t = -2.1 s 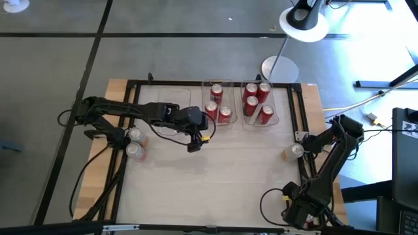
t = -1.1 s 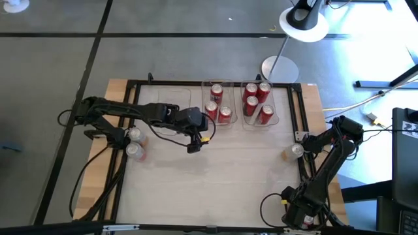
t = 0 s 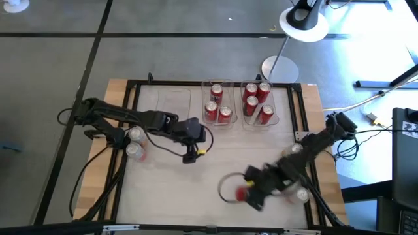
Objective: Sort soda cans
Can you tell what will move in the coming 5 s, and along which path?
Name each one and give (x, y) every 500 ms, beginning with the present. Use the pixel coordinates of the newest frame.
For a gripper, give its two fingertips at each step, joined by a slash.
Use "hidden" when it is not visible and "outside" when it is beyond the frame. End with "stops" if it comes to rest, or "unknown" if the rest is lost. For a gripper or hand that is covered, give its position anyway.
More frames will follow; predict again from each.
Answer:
red soda can: (248, 193) (251, 154) (252, 148) (249, 147) (248, 147) (248, 147) (248, 147) (249, 145) (246, 135) (240, 117) (234, 93)
robot's left gripper: (205, 137)/(204, 154) (202, 144)/(201, 159) (198, 142)/(199, 157) (198, 141)/(199, 156) (198, 141)/(199, 156) (198, 141)/(199, 156) (198, 141)/(199, 156) (198, 140)/(200, 155) (200, 137)/(202, 152) (199, 134)/(200, 149) (190, 119)/(193, 134)
robot's right gripper: (252, 199)/(258, 188) (250, 160)/(255, 149) (251, 153)/(256, 143) (245, 154)/(251, 141) (249, 148)/(255, 133) (255, 152)/(261, 137) (245, 147)/(251, 133) (245, 149)/(251, 136) (245, 146)/(250, 136) (237, 118)/(244, 106) (230, 94)/(237, 85)

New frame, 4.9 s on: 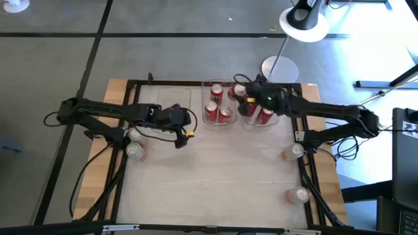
red soda can: (237, 93) (229, 96) (225, 100) (221, 102) stops
robot's left gripper: (191, 121)/(194, 136) (189, 117)/(193, 132) (189, 117)/(193, 132) (189, 117)/(193, 132) (189, 118)/(193, 133) (174, 118)/(180, 132) (137, 117)/(147, 129) (130, 123)/(140, 134) (134, 128)/(142, 139) (134, 129)/(140, 142) (134, 130)/(138, 141)
robot's right gripper: (233, 94)/(240, 85) (224, 98)/(230, 90) (221, 102)/(228, 93) (220, 102)/(228, 91) (227, 93)/(234, 83) (224, 113)/(228, 102) (220, 117)/(224, 105) (219, 119)/(222, 107) stops

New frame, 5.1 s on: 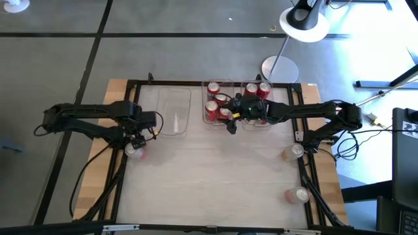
white and orange can: (138, 137) (146, 129) (163, 120) (176, 114) (183, 112) (183, 105) (182, 97) (184, 97) stops
robot's left gripper: (134, 130)/(138, 140) (137, 121)/(143, 131) (151, 114)/(156, 124) (171, 107)/(175, 119) (181, 101)/(184, 114) (181, 95)/(186, 107) (177, 87)/(185, 96) (179, 88)/(187, 95) (182, 90)/(190, 97) (179, 88)/(189, 97) (175, 82)/(185, 94)
robot's right gripper: (217, 119)/(221, 107) (215, 117)/(218, 106) (207, 118)/(208, 109) (195, 113)/(195, 113) (192, 115)/(192, 115) (196, 117)/(196, 117) (197, 124)/(197, 124) (197, 124)/(197, 124) (197, 124)/(197, 123) (197, 125)/(197, 121) (191, 107)/(194, 97)

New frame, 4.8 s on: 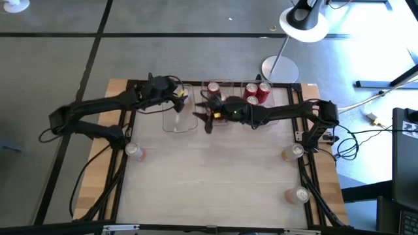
white and orange can: (293, 153) (293, 153) (293, 153) hidden hidden hidden hidden hidden hidden (248, 146) (228, 137)
robot's left gripper: (178, 84)/(188, 96) (173, 85)/(182, 97) (175, 90)/(183, 103) (175, 91)/(183, 103) (175, 91)/(184, 103) (175, 91)/(183, 104) (175, 91)/(184, 103) (175, 91)/(184, 103) (175, 92)/(184, 103) (180, 100)/(187, 112) (191, 113)/(195, 127)
robot's right gripper: (192, 113)/(195, 105) (189, 105)/(193, 96) (213, 114)/(217, 104) (261, 153)/(265, 138) (282, 162)/(283, 144) (295, 157)/(297, 141) (295, 159)/(296, 143) (291, 160)/(293, 144) (292, 159)/(292, 147) (259, 153)/(262, 141) (231, 141)/(233, 128)

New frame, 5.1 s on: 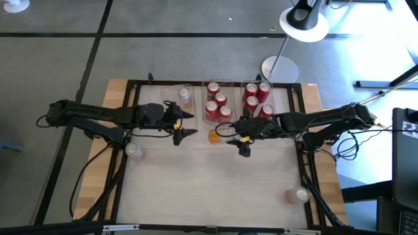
white and orange can: (223, 134) (217, 133) (212, 131) (207, 125) (200, 113) (192, 111) (187, 110) stops
robot's left gripper: (194, 116)/(197, 129) (200, 127)/(201, 131) (202, 131)/(202, 132) (197, 131)/(197, 132) (180, 113)/(180, 113) (180, 113)/(180, 113) (180, 113)/(180, 113) (181, 112)/(181, 113) (178, 97)/(182, 105) (164, 89)/(170, 105) (153, 106)/(154, 120)
robot's right gripper: (228, 141)/(230, 128) (218, 138)/(219, 124) (210, 133)/(212, 119) (201, 126)/(203, 112) (193, 110)/(197, 98) (180, 107)/(184, 96) (180, 110)/(184, 100) (181, 113)/(186, 100) (182, 106)/(187, 91) (188, 118)/(191, 102) (195, 138)/(195, 122)

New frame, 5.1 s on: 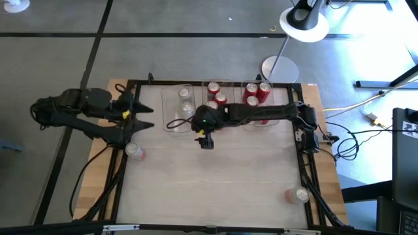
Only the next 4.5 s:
white and pink can: (136, 152) (136, 152) (136, 152) (136, 152) hidden hidden hidden (145, 139) (162, 113) (172, 99)
robot's left gripper: (154, 110)/(155, 124) (148, 126)/(155, 139) (136, 136)/(142, 149) (132, 141)/(134, 156) (134, 143)/(137, 157) (134, 143)/(137, 157) (134, 144)/(137, 155) (137, 137)/(142, 147) (152, 106)/(159, 116) (161, 93)/(167, 104)
robot's right gripper: (195, 139)/(195, 123) (197, 140)/(196, 124) (198, 141)/(197, 125) (202, 144)/(202, 129) (200, 144)/(200, 128) (201, 144)/(201, 129) (205, 145)/(204, 130) (206, 145)/(206, 130) (202, 144)/(202, 129) (198, 143)/(197, 128)

